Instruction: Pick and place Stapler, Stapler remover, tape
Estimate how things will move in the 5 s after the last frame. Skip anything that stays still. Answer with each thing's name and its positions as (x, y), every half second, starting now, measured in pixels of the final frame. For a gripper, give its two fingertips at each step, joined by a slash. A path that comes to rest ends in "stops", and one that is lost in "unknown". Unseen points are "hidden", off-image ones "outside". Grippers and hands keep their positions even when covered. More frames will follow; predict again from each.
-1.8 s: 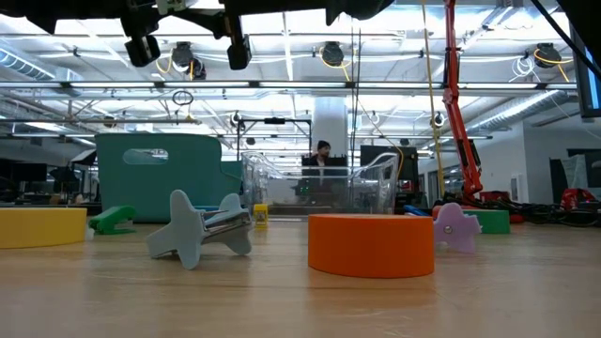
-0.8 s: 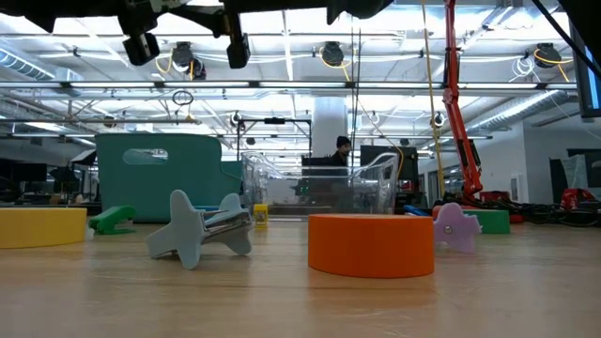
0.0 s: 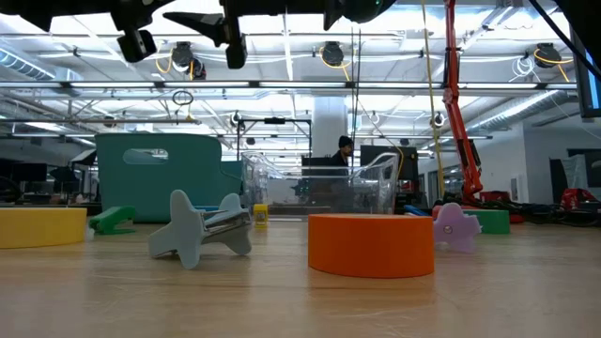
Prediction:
white stapler: (148, 1) (141, 1) (145, 3) (148, 4) (148, 3) (151, 4) (160, 8) (157, 9) (156, 9) (159, 17) (163, 25)
robot's left gripper: outside (164, 2)/outside (152, 4)/outside (166, 12)/outside (166, 12)/outside (169, 16)/outside (176, 14)/outside (168, 20)/outside (172, 21)/outside (181, 23)/outside (175, 32)/(170, 7)
robot's right gripper: outside/(165, 13) outside outside/(177, 1) outside outside outside outside outside (195, 1)/(195, 1) (182, 5)/(182, 5) (233, 27)/(233, 27)

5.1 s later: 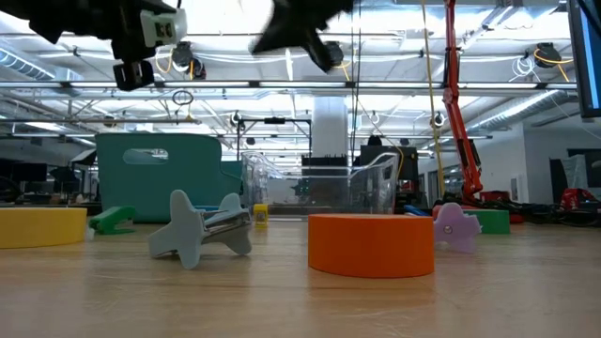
white stapler: (163, 26) (194, 65) (202, 103) (198, 130) hidden hidden hidden hidden hidden hidden hidden
teal plastic basket: (167, 178) (167, 178) (167, 178) (167, 178) (167, 178) (167, 178) (165, 178) (158, 178) (152, 178) stops
robot's left gripper: (177, 38)/(174, 14) (204, 76)/(206, 56) (213, 118)/(220, 104) (197, 152)/(207, 143) (198, 174)/(207, 164) (197, 187)/(206, 176) (184, 201)/(193, 191) (180, 195)/(189, 190) (179, 187)/(189, 181) (177, 198)/(187, 190) (178, 203)/(187, 195)
robot's right gripper: (252, 53)/(252, 53) (346, 113)/(346, 113) (374, 77)/(374, 77) (377, 68)/(377, 68) stops

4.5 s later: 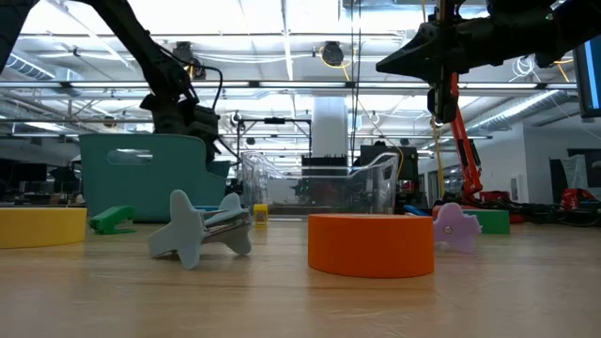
teal plastic basket: (152, 178) (151, 178) (151, 178) (150, 178) (150, 178) (147, 178) (143, 178) (138, 178) stops
robot's left gripper: (177, 198)/(187, 190) (178, 203)/(187, 195) (169, 211)/(186, 201) (176, 199)/(188, 192) (176, 199)/(186, 195) (177, 199)/(187, 195) (171, 192)/(180, 191) (170, 184)/(178, 186) stops

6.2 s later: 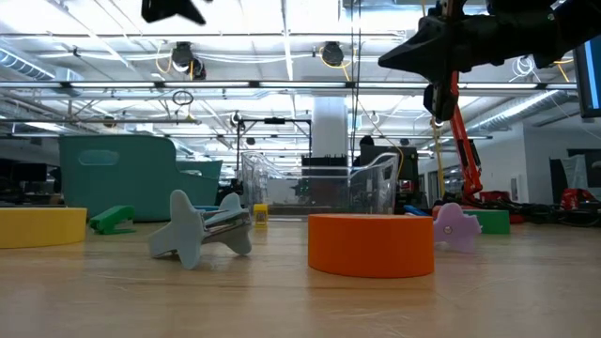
green tape roll: (484, 222) (484, 222) (484, 222) (484, 222) (484, 222) (484, 222) (484, 222) (484, 222) (484, 222) (484, 222) (484, 194)
robot's left gripper: (205, 24)/(211, 3) outside outside (122, 58)/(107, 27) (111, 54)/(92, 26) (116, 64)/(102, 41) (121, 68)/(111, 47) (122, 73)/(113, 53) stops
robot's right gripper: (378, 64)/(378, 64) (385, 50)/(385, 50) (385, 38)/(385, 38) (390, 48)/(390, 48) (392, 58)/(392, 58) (434, 73)/(434, 73) (498, 139)/(498, 139) (473, 168)/(479, 173) (480, 208)/(489, 212) (483, 218)/(494, 221) (493, 235)/(500, 236)

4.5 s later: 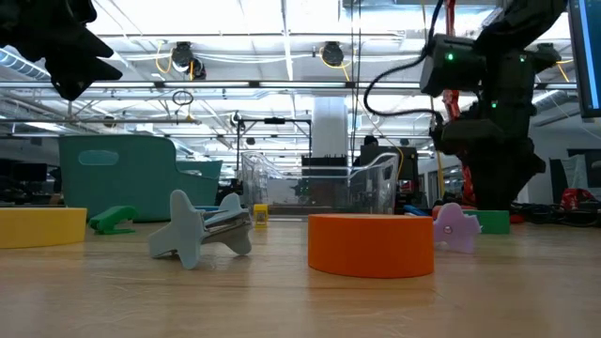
green tape roll: (484, 222) (484, 194) (475, 149) (422, 2) (380, 16) (339, 75) (336, 122) (344, 161) (345, 179) stops
robot's right gripper: (483, 218)/(494, 221) (493, 235)/(500, 236) (473, 173)/(476, 177) outside (358, 24)/(358, 29) (337, 81)/(339, 83) (338, 128)/(340, 128) (348, 169)/(351, 169) (348, 184)/(351, 185) (344, 183)/(348, 184) (349, 186)/(354, 187)

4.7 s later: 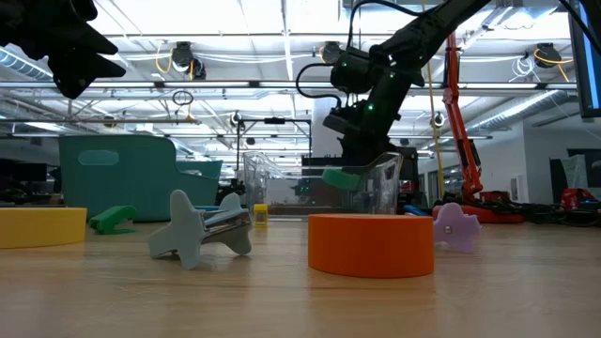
green tape roll: (341, 179) (344, 181) (346, 181) (343, 204) (342, 210) stops
robot's left gripper: (125, 73)/(117, 53) (125, 73)/(117, 53) (125, 73)/(117, 53) (125, 73)/(117, 53) (125, 73)/(117, 53) (128, 65)/(121, 44) (134, 43)/(126, 15) (158, 39)/(158, 17) (184, 97)/(177, 87) (224, 147)/(221, 143) (223, 149)/(221, 142)
robot's right gripper: (343, 183)/(349, 184) (349, 186)/(355, 187) (348, 186)/(353, 187) (346, 185)/(356, 188) (319, 102)/(325, 109) (369, 48)/(369, 49) (409, 39)/(409, 39) (413, 37)/(413, 37) (413, 34)/(413, 34) stops

